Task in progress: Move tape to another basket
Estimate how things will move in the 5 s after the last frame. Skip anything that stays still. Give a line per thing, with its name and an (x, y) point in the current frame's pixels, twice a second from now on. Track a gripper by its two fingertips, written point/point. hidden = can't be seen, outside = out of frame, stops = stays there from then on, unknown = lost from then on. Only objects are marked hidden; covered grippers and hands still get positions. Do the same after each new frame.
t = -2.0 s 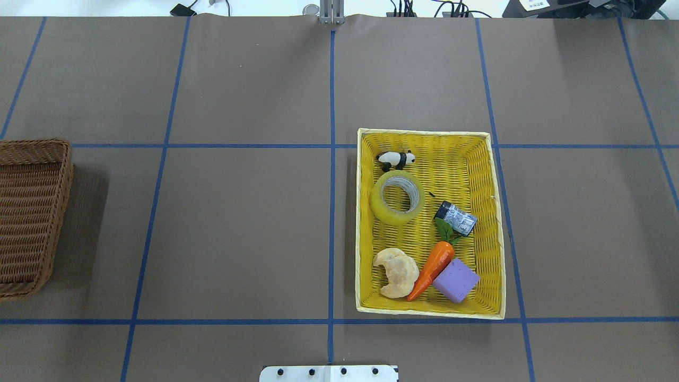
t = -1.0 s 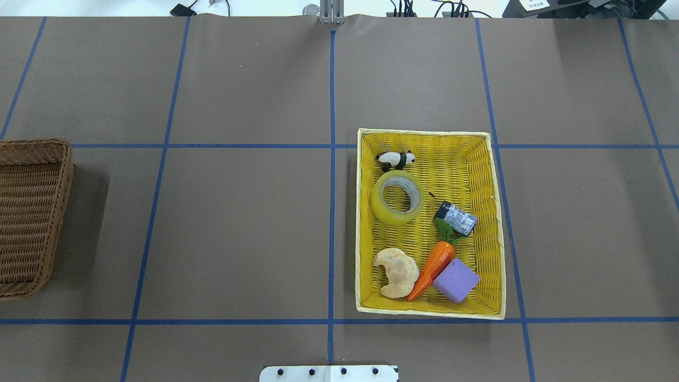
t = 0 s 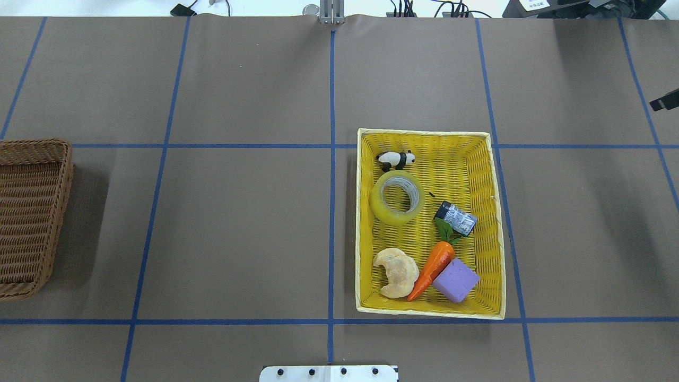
yellow tape roll: (397, 197) (397, 197) (397, 197) (397, 197) (397, 197) (397, 197) (397, 197) (396, 194) (399, 173) (394, 140) (371, 123)
robot's right gripper: (651, 106)/outside (559, 108)/(588, 89) (478, 134)/(509, 122) (424, 175)/(457, 163) (406, 196)/(440, 185) (404, 206)/(437, 195) (401, 210)/(423, 201) (407, 200)/(414, 197) (410, 171)/(418, 168) (406, 136)/(415, 134) (385, 118)/(394, 116)

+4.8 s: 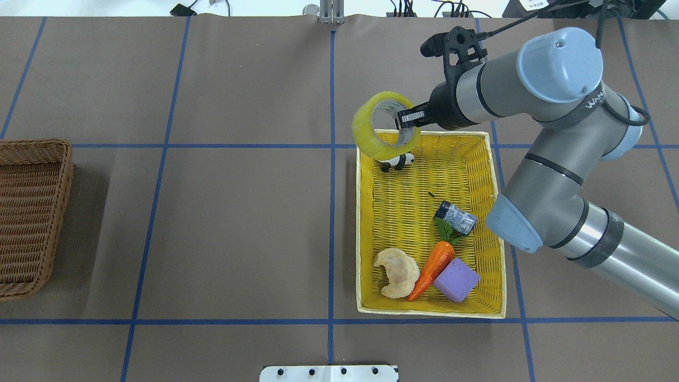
yellow tape roll: (386, 125) (352, 120) (319, 115) (287, 108) (263, 93) (243, 98) (225, 110) (219, 123) (215, 123) (211, 124) (208, 129)
robot's left gripper: outside outside outside/(22, 59) (94, 65)/(122, 81) (140, 87)/(164, 104) (156, 95)/(176, 113) (160, 93)/(181, 109) (160, 93)/(181, 109) (163, 97)/(184, 113) (171, 104)/(192, 120) (181, 110)/(195, 121)
robot's right gripper: (396, 124)/(404, 122) (371, 117)/(380, 114) (337, 117)/(346, 114) (299, 102)/(310, 100) (276, 89)/(286, 87) (256, 87)/(266, 85) (241, 105)/(251, 103) (235, 119)/(246, 117) (232, 118)/(243, 115) (228, 117)/(239, 115) (224, 123)/(235, 120)

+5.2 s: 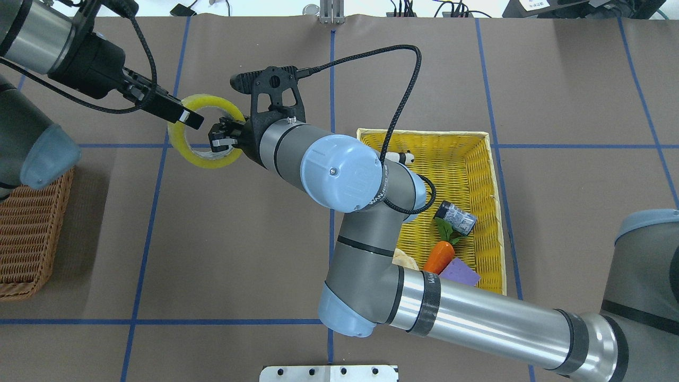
yellow tape roll: (207, 132) (207, 133) (203, 132) (195, 119) (158, 100) (111, 105) (58, 134) (4, 163) (1, 178) (8, 189) (33, 191)
robot's left gripper: (184, 112)/(196, 122) (184, 113)/(196, 123) (180, 114)/(192, 123) (170, 104)/(183, 110) (137, 87)/(153, 87) (62, 84)/(78, 76) outside/(5, 105) outside outside outside outside
robot's right gripper: (222, 123)/(234, 121) (211, 137)/(258, 125) (244, 148)/(289, 135) (327, 95)/(368, 89) (450, 48)/(491, 41) (569, 45)/(609, 32) (672, 81)/outside outside outside stops

